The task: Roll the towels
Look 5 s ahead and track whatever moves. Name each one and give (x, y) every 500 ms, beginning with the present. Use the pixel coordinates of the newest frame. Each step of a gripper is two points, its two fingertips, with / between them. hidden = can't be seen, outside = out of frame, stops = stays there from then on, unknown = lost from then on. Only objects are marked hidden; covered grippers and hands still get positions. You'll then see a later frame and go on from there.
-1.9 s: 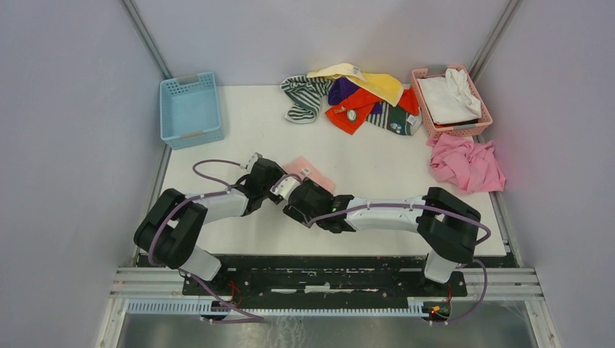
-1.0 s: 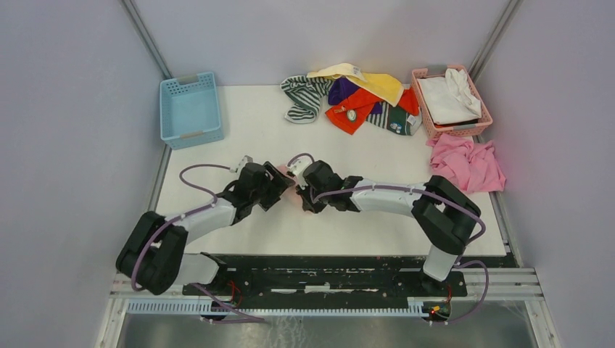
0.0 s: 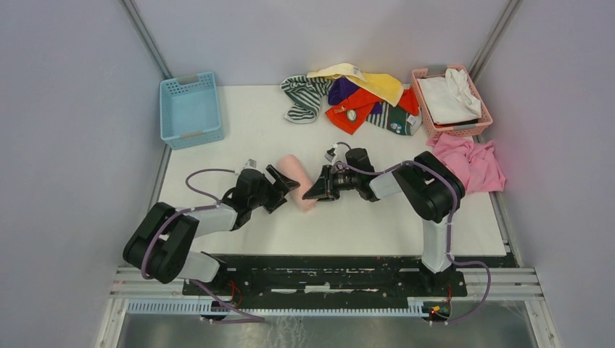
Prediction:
peach towel: (298, 182) (301, 180) (302, 179) (252, 142) (201, 101) (192, 106) (192, 122) (186, 130) (179, 138) (176, 144) (176, 145)
blue plastic basket: (191, 110) (191, 110) (191, 110) (191, 110) (191, 110) (191, 111) (191, 114) (186, 120) (182, 126) (180, 130) (180, 132)
robot's left gripper: (286, 198)/(299, 184) (299, 191)/(310, 178) (302, 186)/(308, 179) (256, 146)/(260, 136) (206, 100)/(208, 89) (194, 113)/(195, 103) (197, 128)/(197, 118) (184, 138)/(184, 128) (177, 151)/(181, 134) (175, 158)/(179, 137) (173, 158)/(177, 136)
robot's right gripper: (305, 200)/(307, 201) (307, 199)/(309, 200) (308, 195)/(313, 199) (322, 201)/(338, 200) (331, 202)/(349, 200) stops

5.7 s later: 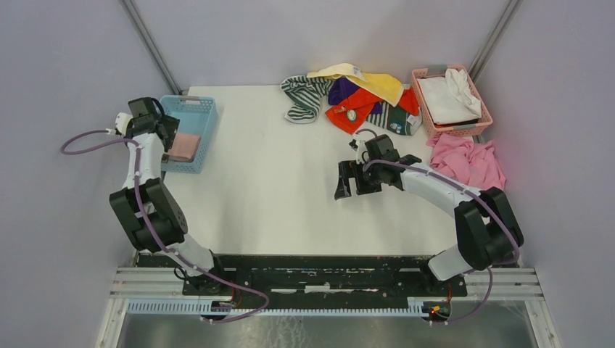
yellow duck towel: (363, 82) (363, 82) (363, 82) (363, 82) (361, 80) (356, 78) (353, 76) (343, 67) (326, 132) (318, 171) (319, 161)
robot's left gripper: (167, 154)/(175, 129) (222, 140)/(244, 126) (231, 150)/(258, 145) (230, 151)/(257, 148) (232, 155)/(259, 152) (233, 156)/(260, 153) (233, 156)/(260, 154) (227, 150)/(255, 146) (224, 155)/(252, 150) (246, 183)/(270, 176) (259, 182)/(277, 174)
robot's right gripper: (336, 196)/(356, 193) (357, 147)/(381, 148) (367, 101)/(388, 106) (385, 104)/(403, 103) (387, 108)/(400, 101) (393, 99)/(397, 96) (396, 90)/(396, 90) (362, 20)/(362, 20) (330, 71)/(330, 71) (375, 150)/(375, 150) (370, 169)/(370, 169)

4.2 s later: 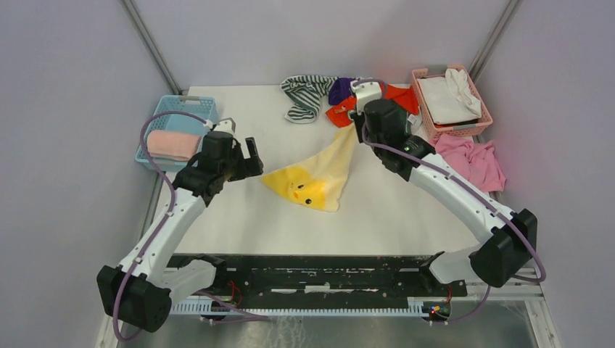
yellow duck towel: (317, 177) (318, 166) (320, 156) (321, 145) (318, 166) (315, 189) (314, 192) (312, 194) stops
robot's left gripper: (235, 169)/(261, 164) (252, 186)/(274, 178) (271, 169)/(273, 169) (256, 119)/(256, 119) (228, 200)/(239, 189) (242, 192)/(258, 181) (262, 163)/(275, 155) (245, 171)/(257, 162) (238, 154)/(255, 145) (230, 166)/(249, 161) (227, 166)/(247, 162)
robot's right gripper: (361, 120)/(361, 120) (373, 168)/(373, 168) (371, 167)/(371, 167) (390, 126)/(390, 126) (376, 202)/(385, 202) (367, 188)/(382, 188) (360, 191)/(374, 192) (363, 201)/(378, 203) (362, 160)/(375, 160) (365, 156)/(372, 155) (363, 164)/(370, 162)

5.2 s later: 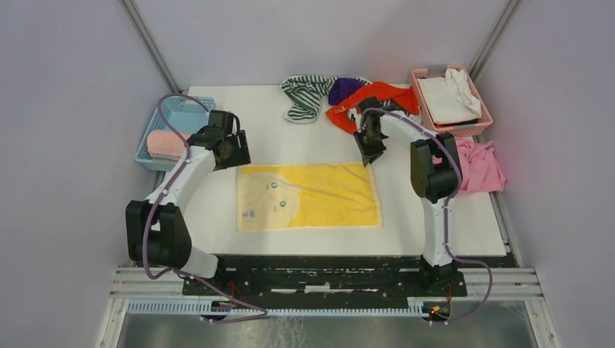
yellow duck towel: (309, 196) (311, 195) (313, 194) (314, 191) (315, 182) (317, 179) (317, 183) (317, 184) stops
robot's left gripper: (226, 166)/(246, 162) (232, 166)/(250, 163) (242, 165)/(253, 163) (249, 166)/(251, 166) (252, 140)/(252, 140) (251, 141)/(251, 141) (247, 166)/(247, 166) (247, 177)/(247, 177) (246, 183)/(248, 182) (237, 192)/(248, 188) (245, 192)/(255, 185)
robot's right gripper: (366, 164)/(369, 163) (374, 159)/(374, 159) (374, 159)/(374, 159) (374, 159)/(374, 159) (381, 145)/(381, 145) (387, 141)/(387, 141) (387, 169)/(387, 169) (385, 187)/(385, 187) (383, 192)/(385, 192) (381, 190)/(389, 190) (373, 189)/(381, 190)

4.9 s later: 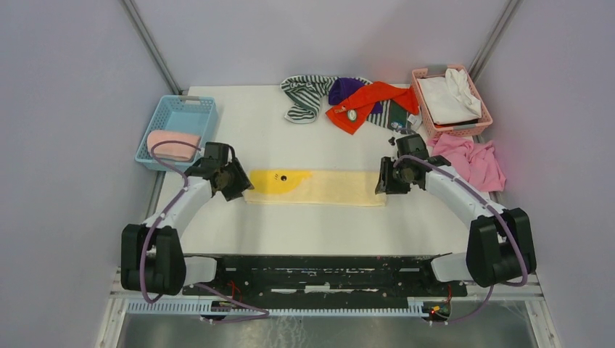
yellow duck towel: (315, 187) (316, 188) (317, 188) (319, 188) (321, 188) (322, 187) (334, 186) (351, 178) (339, 183) (331, 188) (329, 189)
robot's left gripper: (242, 193)/(253, 187) (252, 196)/(259, 191) (254, 176)/(261, 170) (257, 182)/(264, 176) (241, 179)/(256, 170) (233, 184)/(250, 177) (239, 184)/(256, 177) (262, 193)/(276, 186) (285, 195)/(295, 190) (298, 194)/(299, 193) (297, 194)/(298, 193)
robot's right gripper: (376, 191)/(384, 192) (374, 192)/(381, 194) (369, 171)/(375, 174) (378, 164)/(384, 167) (385, 175)/(394, 176) (385, 186)/(393, 186) (405, 183)/(405, 183) (398, 158)/(398, 158) (340, 176)/(340, 176) (311, 187)/(311, 187) (303, 192)/(304, 192)

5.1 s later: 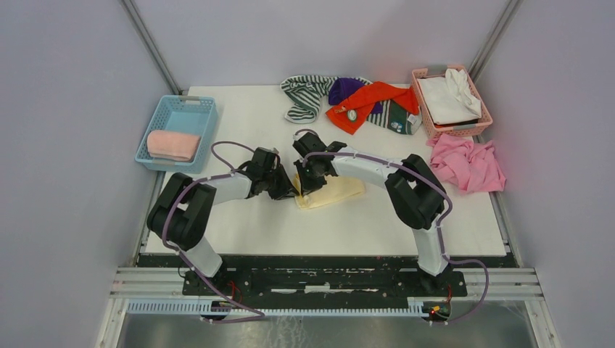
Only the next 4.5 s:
robot's left gripper: (297, 194)/(298, 193) (296, 195)/(297, 194) (285, 198)/(289, 196) (277, 191)/(287, 187) (290, 191)/(299, 187) (297, 189)/(306, 186) (301, 178)/(306, 176) (298, 180)/(301, 177) (297, 180)/(300, 177) (297, 164)/(303, 161)
robot's right gripper: (303, 193)/(304, 193) (300, 188)/(300, 188) (297, 192)/(305, 190) (327, 181)/(335, 180) (343, 183)/(348, 185) (352, 175)/(356, 178) (347, 155)/(350, 159) (359, 160)/(361, 164) (350, 188)/(354, 191) (337, 203)/(340, 205)

